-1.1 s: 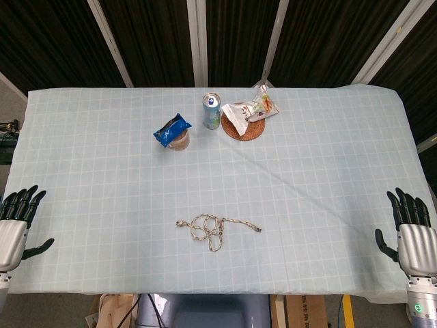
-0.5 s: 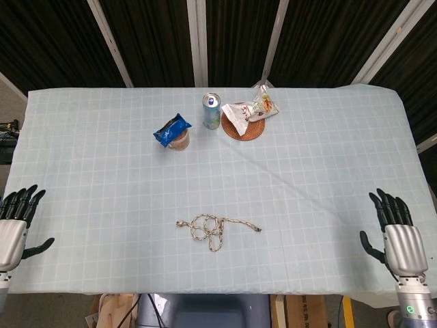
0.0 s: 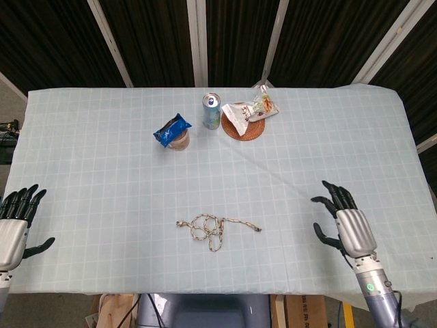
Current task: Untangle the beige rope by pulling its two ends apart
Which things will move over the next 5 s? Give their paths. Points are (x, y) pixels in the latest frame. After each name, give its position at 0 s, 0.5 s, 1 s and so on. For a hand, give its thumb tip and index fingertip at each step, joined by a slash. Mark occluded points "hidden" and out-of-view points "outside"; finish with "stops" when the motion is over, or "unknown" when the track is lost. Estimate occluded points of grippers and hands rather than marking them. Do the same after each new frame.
left hand: (55, 238)/(46, 190) (55, 238)/(47, 189) (55, 237)/(47, 188) (55, 236)/(46, 188) (55, 236)/(46, 188) (56, 237)/(48, 188) (67, 237)/(62, 189) (111, 227)/(117, 200) (152, 222)/(157, 206) (174, 224)/(176, 215) (183, 227)/(185, 220)
right hand: (315, 223)/(311, 200) (276, 224)/(273, 214) (260, 227)/(258, 219) (256, 228)/(254, 222) (255, 229)/(254, 224) (255, 229)/(255, 226) (259, 228)/(260, 224) (259, 230)/(259, 227) (264, 228)/(265, 225) (270, 226)/(271, 223) (273, 224)/(274, 221)

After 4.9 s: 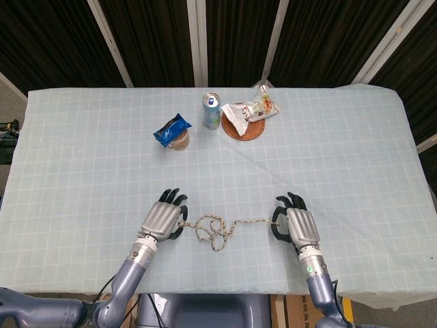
beige rope: (221, 229) (223, 228) (224, 228) (226, 224) (229, 215) (220, 207) (212, 213) (212, 213) (216, 217) (227, 221) (227, 222)
left hand: (182, 227)/(184, 220) (186, 227)/(188, 222) (187, 224)/(188, 221) (179, 218)/(180, 215) (161, 206)/(161, 203) (111, 197)/(111, 193) (85, 204)/(84, 200) (80, 211)/(79, 208) (85, 216)/(85, 213) (91, 223)/(91, 212) (81, 225)/(80, 195)
right hand: (273, 224)/(274, 221) (274, 223)/(275, 220) (277, 222)/(278, 219) (285, 219)/(285, 217) (300, 214)/(300, 211) (328, 211)/(329, 208) (340, 212)/(341, 209) (348, 212)/(349, 210) (351, 215)/(352, 212) (353, 215)/(354, 198) (361, 215)/(372, 182)

